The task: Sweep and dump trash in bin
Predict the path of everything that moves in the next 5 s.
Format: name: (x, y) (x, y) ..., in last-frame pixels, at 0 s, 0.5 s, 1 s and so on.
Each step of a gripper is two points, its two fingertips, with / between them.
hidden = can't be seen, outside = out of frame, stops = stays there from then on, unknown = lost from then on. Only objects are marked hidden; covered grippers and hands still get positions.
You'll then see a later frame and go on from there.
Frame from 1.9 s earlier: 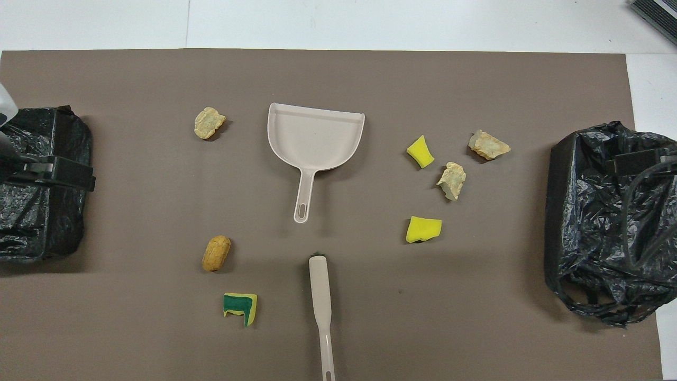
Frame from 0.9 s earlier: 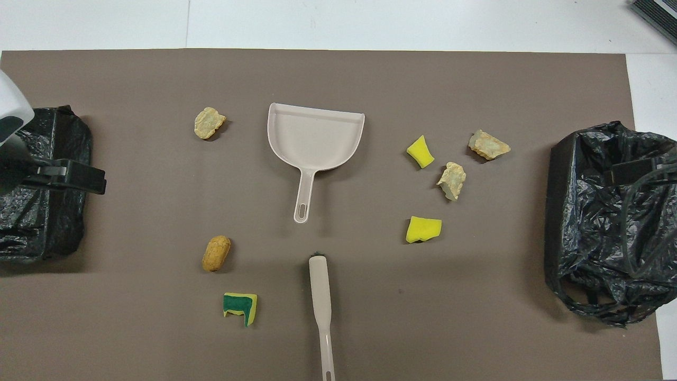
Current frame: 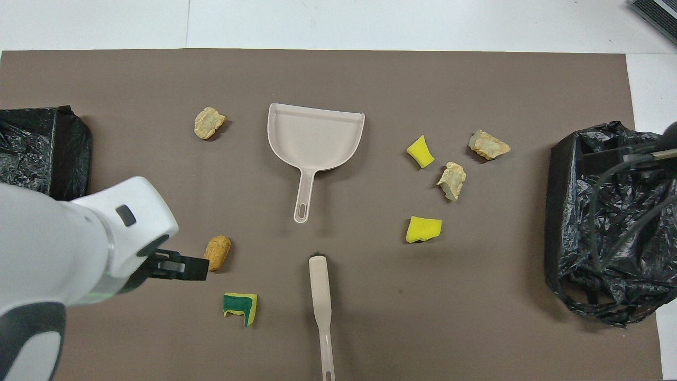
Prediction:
beige hand brush with black bristles: (323, 314) (323, 314) (323, 314) (323, 314) (323, 314) (325, 318) (320, 327) (304, 345) (285, 353) (267, 348) (247, 330)
robot's left gripper: (230, 299)/(173, 289) (291, 337)/(240, 327) (324, 365)/(278, 355) (343, 367)/(300, 360) (344, 362)/(308, 356) (329, 365)/(317, 364) (322, 373)/(310, 372) outside outside outside outside
robot's right gripper: (583, 140)/(530, 143) (465, 133)/(418, 127) (403, 149)/(357, 145) (352, 173)/(309, 171) (324, 179)/(281, 176) (316, 192)/(274, 187) (323, 197)/(283, 192) (319, 200)/(290, 195) (321, 194)/(294, 189) (320, 196)/(294, 190) (314, 200)/(289, 195)

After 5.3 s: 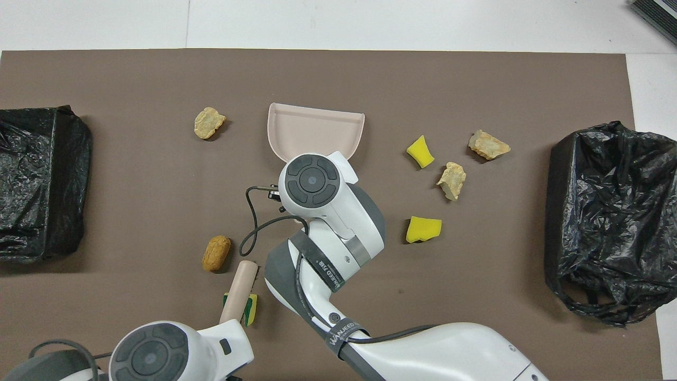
beige dustpan: (314, 145) (315, 144) (316, 143) (317, 140) (312, 140) (300, 161) (291, 175) (281, 180) (276, 188) (297, 207) (315, 239)
beige hand brush with black bristles: (235, 315) (191, 286) (161, 221) (143, 160) (143, 119) (156, 108) (180, 112) (176, 159) (172, 210) (167, 221) (159, 215)
pale bread piece with striped crust: (209, 123) (209, 123) (209, 123) (209, 123) (209, 123) (209, 123) (209, 124) (205, 169) (205, 217) stops
robot's left gripper: (215, 380)/(201, 376) (174, 341)/(160, 337) (140, 279)/(127, 275) (112, 199)/(100, 192) (101, 151)/(92, 142) (115, 132)/(108, 122) (146, 148)/(140, 138) (129, 201)/(125, 190) (124, 255)/(118, 245) (123, 255)/(115, 246) (128, 264)/(115, 259)
robot's right gripper: (313, 200)/(293, 196) (310, 200)/(296, 197) (310, 200)/(296, 197) (314, 193)/(300, 191) (332, 196)/(317, 199) (339, 212)/(326, 219) (332, 220)/(319, 228) (328, 214)/(317, 223) (334, 230)/(323, 239) (370, 246)/(359, 257) (375, 291)/(366, 303)

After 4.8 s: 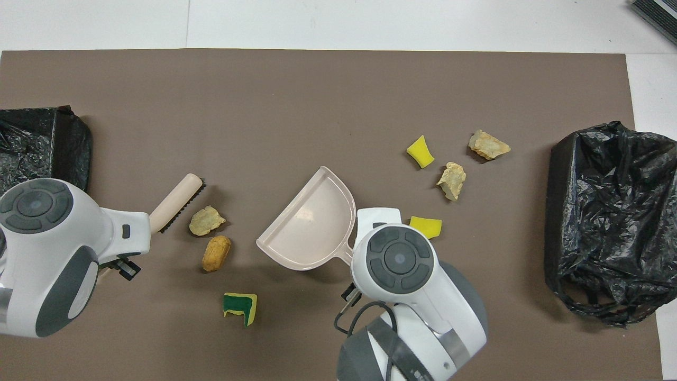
beige dustpan: (316, 228) (314, 259) (312, 307) (308, 317) (309, 321) (313, 322) (314, 322) (312, 318) (311, 316) stops
beige hand brush with black bristles: (162, 217) (155, 222) (148, 258) (158, 273) (196, 298) (199, 300) (190, 300) (212, 305) (241, 312) (264, 319) (256, 304)
golden-brown oval nugget: (217, 253) (217, 253) (217, 253) (219, 254) (227, 256) (231, 257) (231, 257) (245, 261) (269, 267) (295, 269) (305, 267)
green and yellow sponge piece: (240, 307) (240, 307) (240, 307) (240, 307) (240, 307) (240, 307) (240, 307) (246, 309) (273, 326) (294, 331) (281, 314)
robot's left gripper: (122, 262)/(111, 254) (131, 275)/(117, 272) (135, 308)/(121, 306) (158, 336)/(145, 334) (189, 347)/(176, 344) (182, 347)/(169, 345) (181, 345)/(168, 344) (199, 347)/(187, 345) (258, 368)/(246, 366) (278, 379)/(265, 377) (223, 327)/(210, 325)
robot's right gripper: (375, 267)/(364, 279) (384, 312)/(375, 325) (376, 349)/(367, 363) (383, 362)/(375, 376) (378, 355)/(369, 369) (381, 356)/(373, 370) (377, 350)/(369, 364) (377, 349)/(368, 363) (375, 347)/(367, 361) (375, 347)/(366, 361) (366, 339)/(358, 352)

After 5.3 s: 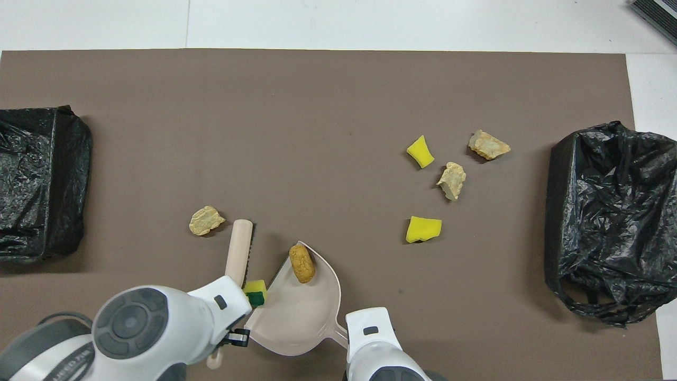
beige dustpan: (303, 308) (299, 303) (293, 301) (287, 298) stops
beige hand brush with black bristles: (233, 282) (182, 221) (169, 224) (166, 250) (208, 279) (263, 318) (258, 317) (248, 301) (222, 274) (207, 265) (186, 242)
pale bread piece with striped crust: (206, 220) (206, 220) (207, 221) (208, 222) (245, 243) (292, 269) (281, 266) (262, 257) (244, 258) (230, 253) (217, 244)
golden-brown oval nugget: (301, 264) (298, 259) (293, 256) (287, 254) (297, 266) (310, 281) (307, 282) stops
green and yellow sponge piece: (254, 293) (224, 285) (224, 285) (224, 285) (236, 294) (251, 307) (268, 305) (267, 304) stops
robot's left gripper: (200, 304)/(187, 302) (160, 265)/(147, 262) (137, 272)/(127, 266) (146, 309)/(135, 304) (204, 329)/(192, 325) (252, 373)/(239, 369) outside/(229, 378) (239, 366)/(225, 363) (202, 322)/(190, 318) (193, 316)/(182, 311) (167, 292)/(156, 287)
robot's right gripper: (363, 336)/(355, 349) (362, 334)/(353, 347) (350, 331)/(342, 345) (349, 329)/(341, 342) stops

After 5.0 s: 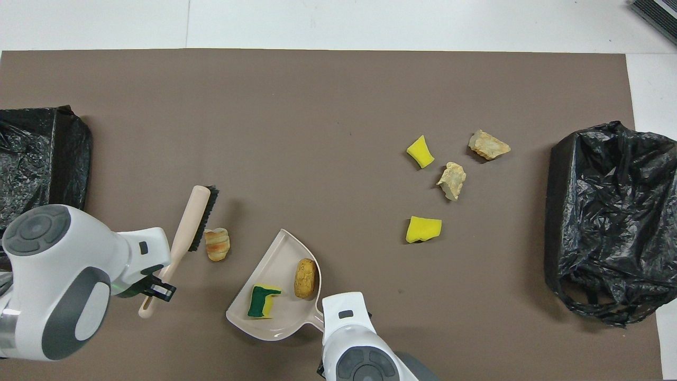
beige dustpan: (285, 294) (285, 294) (285, 294) (285, 294) (285, 290) (286, 276) (297, 260) (343, 226) (413, 188) (490, 180) (547, 185)
beige hand brush with black bristles: (185, 241) (188, 245) (221, 267) (247, 297) (245, 298) (229, 288) (215, 283) (214, 284) (250, 305) (302, 341) (309, 347)
pale bread piece with striped crust: (217, 243) (225, 251) (245, 268) (286, 295) (287, 290) (286, 278) (297, 263) (341, 231) (406, 196) (478, 188) (533, 193)
golden-brown oval nugget: (305, 277) (305, 277) (306, 277) (307, 277) (306, 273) (307, 260) (320, 245) (370, 215) (442, 184) (518, 180) (574, 188)
green and yellow sponge piece: (263, 301) (264, 300) (266, 297) (275, 288) (276, 285) (265, 267) (274, 250) (321, 214) (391, 171) (467, 160) (524, 165)
robot's left gripper: (165, 291)/(154, 286) (147, 283)/(137, 278) (206, 316)/(196, 310) (229, 349)/(218, 344) (225, 349)/(214, 344) (212, 342)/(199, 338) (192, 349)/(178, 345) (194, 341)/(179, 337) (247, 361)/(233, 359) outside outside
robot's right gripper: (346, 325)/(338, 338) (347, 325)/(338, 338) (347, 325)/(338, 338) (347, 325)/(338, 338) (347, 323)/(338, 336) (345, 310)/(336, 323) (355, 302)/(346, 315) (412, 278)/(400, 289) (477, 253)/(462, 262) (541, 251)/(525, 257) (621, 260)/(604, 265)

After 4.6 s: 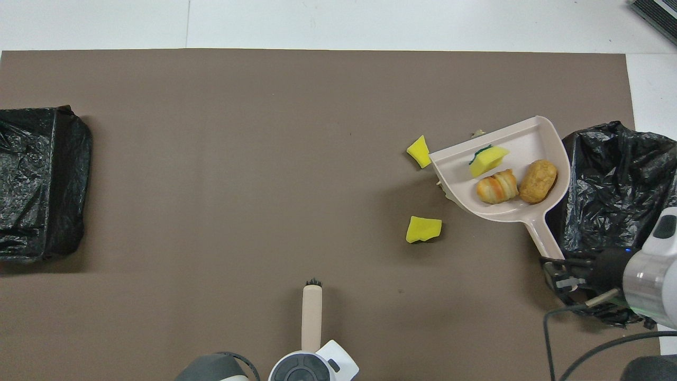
beige dustpan: (510, 180) (558, 186) (601, 202) (625, 227) (639, 236) (651, 238) (659, 253) (671, 266) (676, 278) (676, 278) (672, 236)
beige hand brush with black bristles: (311, 348) (308, 347) (304, 344) (301, 338) stops
pale bread piece with striped crust: (497, 187) (544, 195) (586, 211) (613, 235) (630, 244) (646, 247) (659, 264) (670, 277) (649, 267) (603, 253) (586, 249)
golden-brown oval nugget: (537, 181) (586, 190) (629, 208) (656, 233) (671, 243) (676, 245) (676, 259) (676, 267) (676, 249) (652, 233) (624, 243)
green and yellow sponge piece: (487, 160) (535, 167) (578, 183) (604, 208) (620, 216) (633, 219) (614, 217) (597, 208) stops
robot's left gripper: outside outside outside outside outside (308, 344)/(265, 347) (267, 300)/(224, 301) (223, 267)/(178, 263) (177, 243)/(128, 235) (120, 235)/(66, 223) (97, 221)/(39, 207)
robot's right gripper: (558, 253)/(542, 259) (634, 262)/(617, 267) (665, 292)/(649, 295) outside/(676, 312) outside outside outside outside outside outside outside

